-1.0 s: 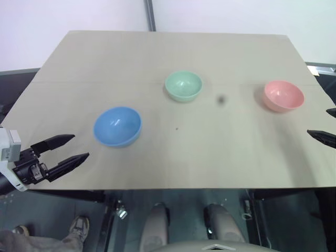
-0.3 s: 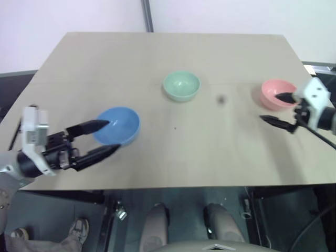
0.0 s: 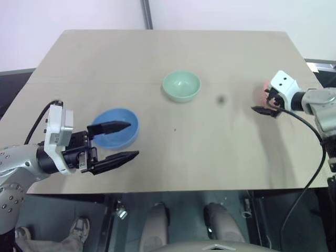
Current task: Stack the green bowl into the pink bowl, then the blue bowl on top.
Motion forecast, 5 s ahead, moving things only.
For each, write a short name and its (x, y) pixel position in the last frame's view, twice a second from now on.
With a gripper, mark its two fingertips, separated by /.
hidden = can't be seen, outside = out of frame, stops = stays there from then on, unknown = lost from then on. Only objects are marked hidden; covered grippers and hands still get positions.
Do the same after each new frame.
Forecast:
pink bowl: (280, 94) (279, 93) (242, 98) (203, 113) (179, 122) (177, 122) (174, 123) (169, 124) (172, 124) (175, 123) (174, 121)
green bowl: (182, 86) (180, 86) (177, 87) (180, 86) (181, 86) (178, 86) (173, 87) (180, 82) (165, 65) (178, 123) (177, 119)
blue bowl: (115, 129) (113, 129) (110, 131) (113, 129) (115, 127) (111, 129) (107, 131) (106, 131) (108, 130) (110, 129) (113, 128)
left gripper: (131, 124)/(139, 152) (133, 127)/(143, 155) (129, 132)/(139, 160) (122, 138)/(134, 164) (118, 140)/(131, 164) (118, 136)/(132, 160) (118, 141)/(132, 165) (119, 141)/(134, 165) (121, 139)/(136, 162) (109, 127)/(127, 146) (97, 124)/(116, 146)
right gripper: (265, 91)/(251, 108) (270, 98)/(263, 108) (240, 109)/(233, 115) (203, 122)/(198, 134) (182, 117)/(178, 134) (184, 76)/(176, 91) (167, 80)/(158, 97) (167, 86)/(164, 92) (160, 79)/(156, 85) (175, 117)/(174, 138) (185, 102)/(181, 128)

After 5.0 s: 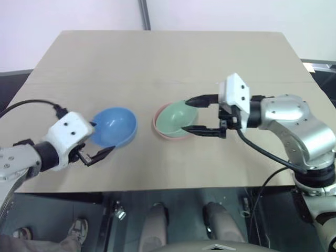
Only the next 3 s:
blue bowl: (113, 128) (112, 128) (112, 128) (113, 128) (108, 121) (136, 107) (174, 95)
left gripper: (97, 124)/(116, 146) (102, 130)/(117, 151) (102, 134)/(116, 154) (103, 134)/(114, 154) (110, 133)/(114, 141) (135, 122)/(136, 129) (166, 104)/(165, 114)
right gripper: (185, 102)/(181, 128) (181, 103)/(176, 125) (184, 108)/(179, 128) (199, 124)/(196, 146) (208, 126)/(205, 148) (215, 125)/(210, 147) (223, 124)/(216, 146)

